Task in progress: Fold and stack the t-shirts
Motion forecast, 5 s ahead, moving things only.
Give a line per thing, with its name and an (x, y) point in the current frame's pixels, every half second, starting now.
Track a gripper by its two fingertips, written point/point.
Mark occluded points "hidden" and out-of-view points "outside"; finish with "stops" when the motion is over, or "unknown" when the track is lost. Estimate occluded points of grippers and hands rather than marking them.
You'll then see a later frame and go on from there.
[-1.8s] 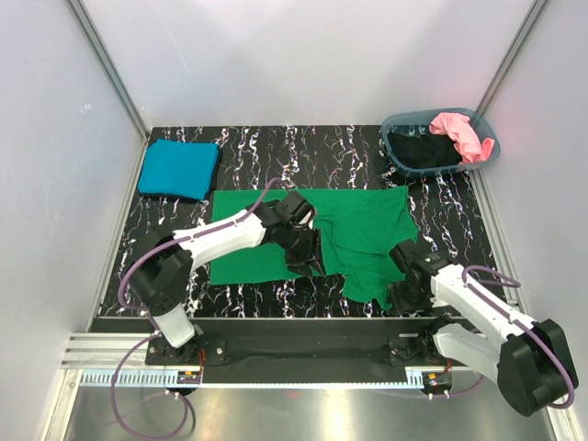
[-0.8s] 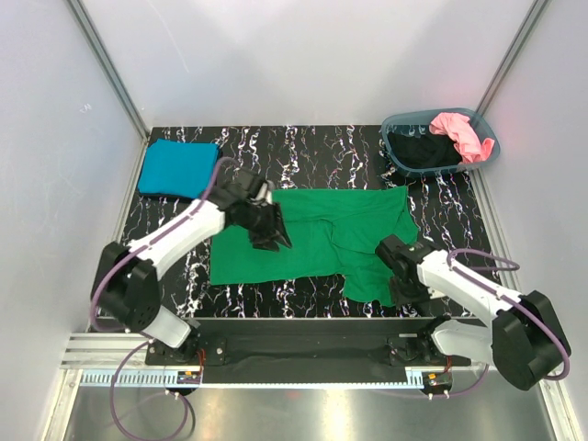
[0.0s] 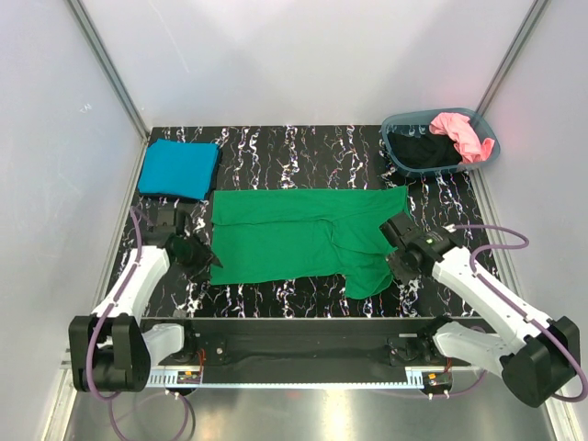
green t-shirt: (312, 237) (311, 236) (311, 236) (311, 233) (311, 229) (311, 224) (312, 219) stops
robot's left gripper: (211, 275)/(221, 266) (212, 290)/(220, 279) (212, 288)/(217, 280) (210, 278)/(210, 278) (208, 255)/(208, 255) (209, 239)/(209, 239) (208, 232)/(208, 232) (210, 223)/(210, 223) (209, 220)/(209, 220) (209, 221)/(209, 221) (198, 218)/(208, 210)
robot's right gripper: (394, 270)/(394, 270) (393, 266)/(393, 266) (391, 262)/(391, 262) (400, 262)/(400, 262) (406, 241)/(406, 241) (408, 217)/(408, 217) (401, 200)/(401, 200) (397, 198)/(397, 198) (392, 194)/(392, 194) (393, 185)/(393, 185) (385, 183)/(394, 189)

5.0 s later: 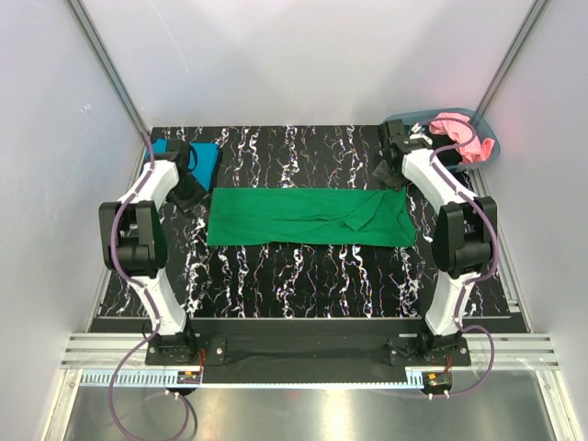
robot's left gripper: (196, 218)/(206, 210) (210, 247)/(221, 239) (211, 249)/(213, 248) (206, 250)/(207, 249) (196, 237)/(208, 230) (200, 243)/(211, 236) stops
robot's right gripper: (384, 181)/(394, 188) (390, 225)/(396, 229) (401, 244)/(403, 246) (409, 249)/(412, 251) (375, 226)/(386, 234) (355, 221)/(364, 231) (354, 218)/(355, 220) (339, 181)/(346, 187) (348, 202)/(356, 208) (343, 204)/(351, 211) (347, 206)/(354, 213)

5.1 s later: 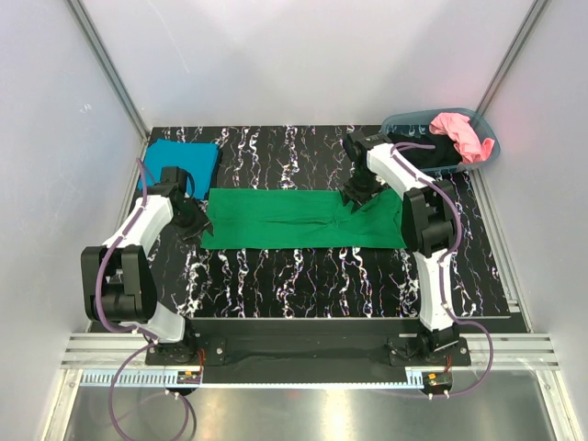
robot's left gripper: (201, 241)/(211, 234) (201, 241)/(211, 234) (201, 241)/(211, 234) (201, 241)/(211, 234) (201, 241)/(211, 234) (201, 240)/(211, 234) (200, 240)/(210, 233) (216, 263)/(227, 256) (205, 261)/(220, 250) (201, 244)/(215, 235) (202, 247)/(202, 247)
robot's right gripper: (347, 206)/(354, 213) (347, 204)/(354, 212) (347, 203)/(353, 210) (347, 205)/(353, 212) (346, 203)/(346, 203) (338, 198)/(338, 198) (334, 188)/(342, 193) (372, 233)/(374, 234) (392, 236)/(396, 238) (386, 209)/(393, 213) (386, 217)/(389, 220)

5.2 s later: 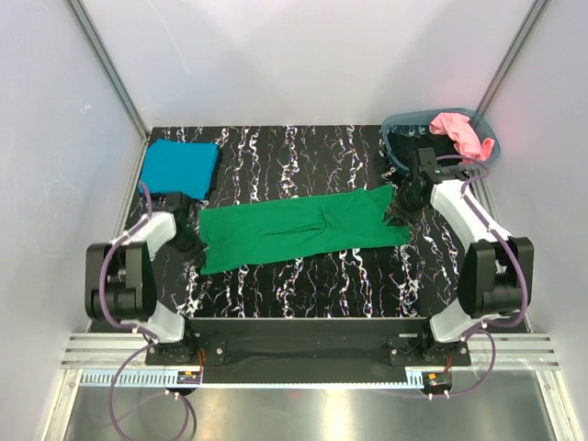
green t-shirt: (303, 228) (297, 238) (295, 234) (293, 225) (291, 224) (287, 227) stops
robot's left gripper: (203, 266)/(203, 266) (198, 285)/(207, 270) (194, 256)/(206, 242) (202, 264)/(214, 252) (235, 275)/(247, 265) (228, 286)/(241, 276) (218, 239)/(233, 230) (246, 278)/(261, 272) (242, 275)/(258, 271) (238, 279)/(254, 276) (238, 269)/(255, 265)
robot's right gripper: (385, 221)/(388, 224) (382, 235)/(385, 237) (379, 214)/(383, 216) (357, 176)/(361, 177) (354, 173)/(354, 173) (354, 197)/(354, 197) (360, 200)/(360, 200) (358, 188)/(358, 188) (346, 189)/(346, 189) (345, 201)/(345, 201) (345, 192)/(345, 192)

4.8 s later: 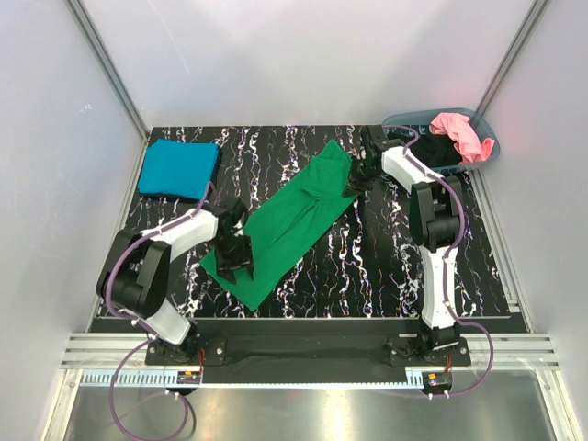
green t-shirt: (287, 224) (287, 224) (289, 223) (292, 221) (296, 220) (304, 225) (304, 227) (305, 222) (308, 217) stops
robot's left gripper: (236, 281)/(252, 277) (237, 250)/(254, 245) (196, 246)/(214, 240) (207, 258)/(222, 252) (224, 266)/(224, 266) (249, 289)/(249, 289) (250, 289)/(250, 289) (259, 280)/(259, 280) (263, 279)/(267, 276) (249, 276)/(262, 269) (250, 291)/(262, 285)
robot's right gripper: (344, 196)/(344, 196) (349, 197)/(349, 197) (355, 200)/(355, 200) (355, 192)/(355, 192) (351, 184)/(351, 184) (348, 171)/(348, 171) (338, 177)/(338, 177) (334, 165)/(334, 165) (332, 159)/(337, 163) (334, 182)/(350, 192) (328, 272)/(342, 281)

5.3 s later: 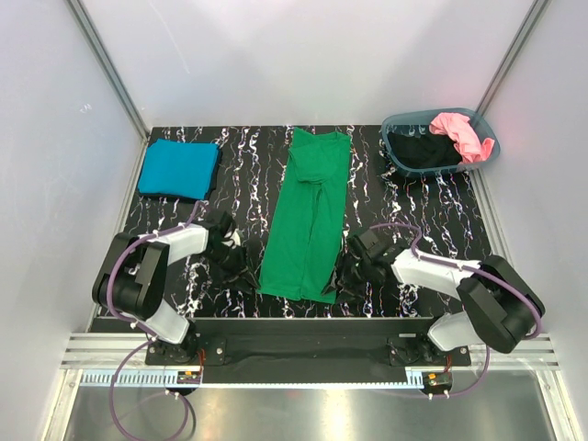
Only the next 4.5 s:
green t-shirt: (308, 217) (308, 217) (308, 218) (310, 220) (311, 221) (311, 221) (312, 222) (314, 223) (316, 212) (318, 198)
robot's left gripper: (251, 292)/(260, 287) (251, 292)/(258, 288) (253, 292)/(258, 289) (258, 292)/(258, 292) (258, 293)/(266, 289) (262, 301)/(267, 299) (265, 299)/(265, 299) (270, 290)/(270, 290) (282, 248)/(282, 248) (289, 194)/(289, 194)
robot's right gripper: (323, 293)/(336, 300) (326, 293)/(337, 299) (333, 299)/(333, 299) (340, 302)/(340, 302) (341, 304)/(341, 304) (341, 304)/(341, 304) (342, 304)/(342, 304) (346, 304)/(346, 304) (349, 253)/(349, 253) (357, 203)/(357, 203)

